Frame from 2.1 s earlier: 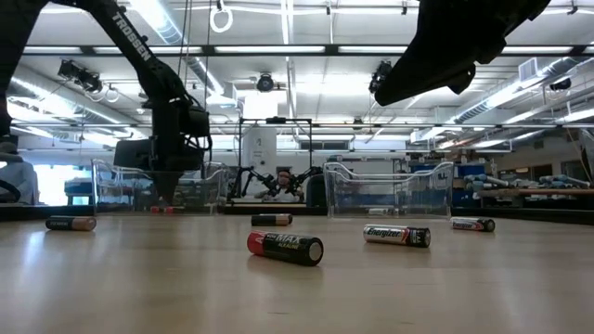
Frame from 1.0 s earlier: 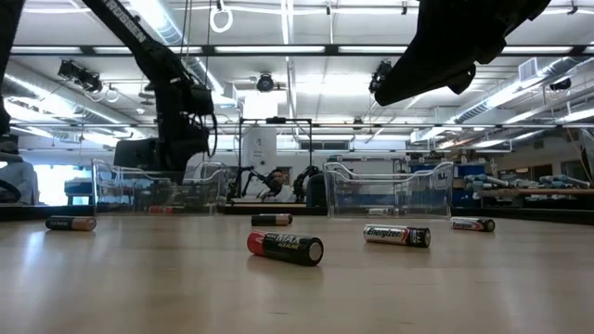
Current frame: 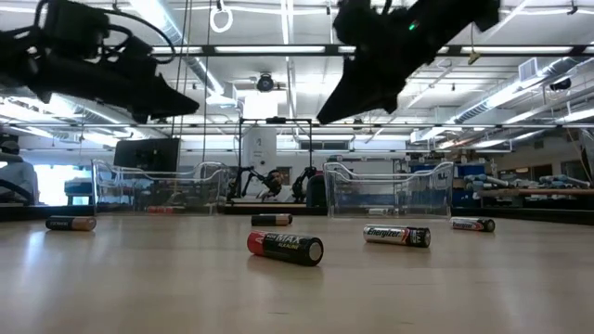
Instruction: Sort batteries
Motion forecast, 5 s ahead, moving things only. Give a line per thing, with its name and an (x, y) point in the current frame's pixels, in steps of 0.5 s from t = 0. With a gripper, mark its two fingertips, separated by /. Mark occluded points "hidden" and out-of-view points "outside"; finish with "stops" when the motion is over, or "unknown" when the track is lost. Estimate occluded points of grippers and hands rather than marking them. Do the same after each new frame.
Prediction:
silver Energizer battery: (276, 219) (276, 219) (276, 219) (276, 219) (276, 219) (276, 219) (297, 203) (332, 175) (357, 172) (364, 195) (367, 203)
robot's right gripper: (321, 121)/(321, 122) (307, 147)/(308, 148) (290, 195)/(291, 195) (285, 200)/(283, 199) (283, 217)/(281, 215) (286, 224)/(285, 223) (290, 195)/(289, 195) (337, 122)/(339, 122) (361, 174)/(364, 174) (370, 195)/(373, 195) (372, 197)/(375, 197)

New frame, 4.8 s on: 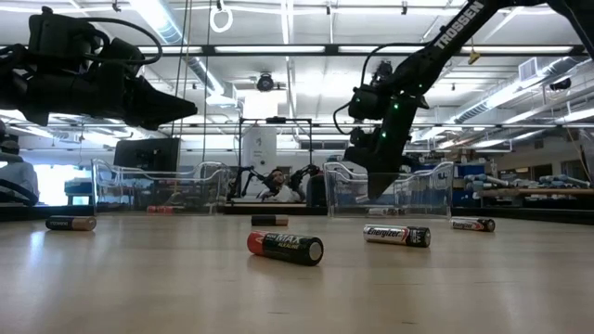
red and black MAX battery: (285, 248) (285, 248) (285, 248) (285, 248) (285, 248) (285, 248) (285, 248) (285, 248) (285, 248) (285, 248) (301, 247)
silver Energizer battery: (367, 198) (368, 211) (368, 211) (364, 212) stops
robot's left gripper: (198, 110)/(195, 107) (198, 111)/(195, 107) (198, 111)/(195, 107) (198, 111)/(195, 108) (197, 117)/(194, 113) (190, 109)/(182, 104) (177, 93)/(176, 92) (194, 139)/(189, 138) (241, 183)/(202, 174) (283, 235)/(238, 236) (301, 257)/(279, 261)
robot's right gripper: (372, 197)/(375, 197) (370, 197)/(377, 197) (380, 170)/(380, 170) (393, 135)/(393, 136) (428, 172)/(428, 172) (398, 158)/(398, 159) (389, 139)/(390, 140) (380, 123)/(381, 124) (389, 145)/(389, 145) (390, 151)/(390, 152) (389, 150)/(389, 150)

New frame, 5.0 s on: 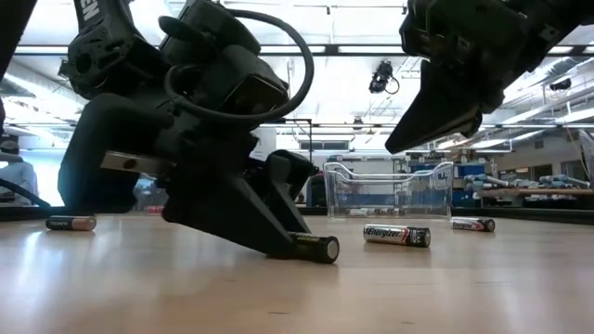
red and black MAX battery: (301, 247) (269, 173) (237, 99) (214, 122) (196, 181) (198, 204) (187, 210) stops
robot's left gripper: (301, 257)/(279, 261) (287, 163)/(280, 163) (241, 84)/(241, 82) (207, 123)/(209, 123) (192, 181)/(193, 181) (193, 205)/(195, 205) (186, 188)/(194, 190) (214, 123)/(218, 123) (219, 114)/(220, 113) stops
robot's right gripper: (389, 150)/(389, 150) (389, 149)/(389, 150) (388, 149)/(388, 150) (383, 159)/(383, 159) (391, 185)/(392, 185) (386, 189)/(386, 188) (383, 188)/(384, 188) (423, 173)/(425, 173) (448, 185)/(454, 185) (460, 208)/(470, 208) (477, 228)/(487, 226)

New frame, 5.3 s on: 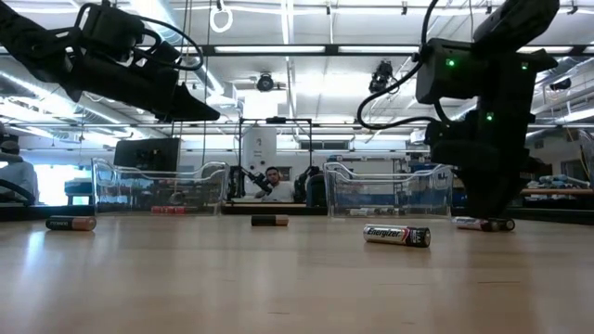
black and copper Duracell battery: (495, 224) (483, 210) (445, 105) hidden hidden hidden hidden hidden hidden hidden hidden
robot's left gripper: (218, 117)/(220, 116) (218, 119)/(219, 118) (218, 119)/(219, 118) (217, 120)/(219, 120) (217, 120)/(218, 120) (217, 121)/(218, 120) (219, 119)/(219, 117) (218, 92)/(217, 91) (226, 111)/(225, 111) (279, 127)/(278, 127) (351, 193)/(338, 192)
robot's right gripper: (480, 229)/(490, 228) (481, 213)/(483, 211) (437, 112)/(439, 114) outside outside outside outside (526, 75)/(526, 76) (413, 152)/(413, 153) (411, 170)/(411, 171) (430, 170)/(430, 170)

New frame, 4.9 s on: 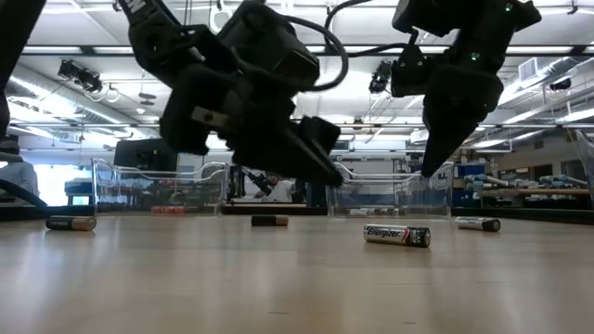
silver Energizer battery: (396, 236) (404, 236) (408, 236) (408, 236) (408, 236) (404, 236) (398, 236) (383, 172) (367, 162) (358, 193) (356, 202)
robot's left gripper: (338, 177)/(329, 175) (385, 211)/(372, 217) (407, 189)/(406, 183) (360, 182)/(359, 183) (268, 127)/(268, 127) (251, 140)/(251, 140) (252, 142)/(252, 142) (252, 138)/(252, 138) (252, 113)/(252, 113) (251, 115)/(251, 115) (250, 119)/(250, 119)
robot's right gripper: (426, 175)/(426, 175) (427, 119)/(427, 120) (428, 107)/(428, 107) (423, 131)/(422, 133) (402, 175)/(388, 178) (427, 223)/(401, 219) (427, 254)/(412, 251) (396, 179)/(391, 179) (372, 151)/(375, 152) (360, 197)/(363, 197) (361, 206)/(365, 207)

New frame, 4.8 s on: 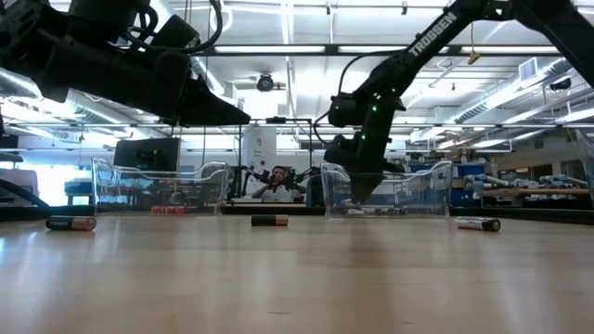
silver Energizer battery: (353, 201) (362, 203) (373, 207) (379, 211) stops
black and copper Duracell battery: (71, 224) (71, 224) (71, 224) (71, 224) (71, 224) (71, 224) (71, 224) (71, 223) (125, 170) (206, 91) hidden
clear plastic bin: (588, 170) (584, 177) (581, 181) stops
robot's left gripper: (249, 119)/(250, 119) (250, 119)/(250, 119) (250, 119)/(250, 119) (250, 109)/(250, 109) (229, 86)/(229, 86) (101, 159)/(99, 158) (91, 198)/(61, 198) (83, 231)/(56, 233) (103, 209)/(98, 209) (248, 24)/(246, 20) outside
robot's right gripper: (359, 206)/(362, 206) (366, 201)/(370, 201) (373, 206)/(377, 206) (377, 212)/(385, 213) (376, 159)/(379, 160) (364, 122)/(364, 122) (371, 115)/(371, 116) (371, 115)/(371, 115) (397, 110)/(397, 110) (394, 90)/(394, 90) (340, 13)/(343, 26)

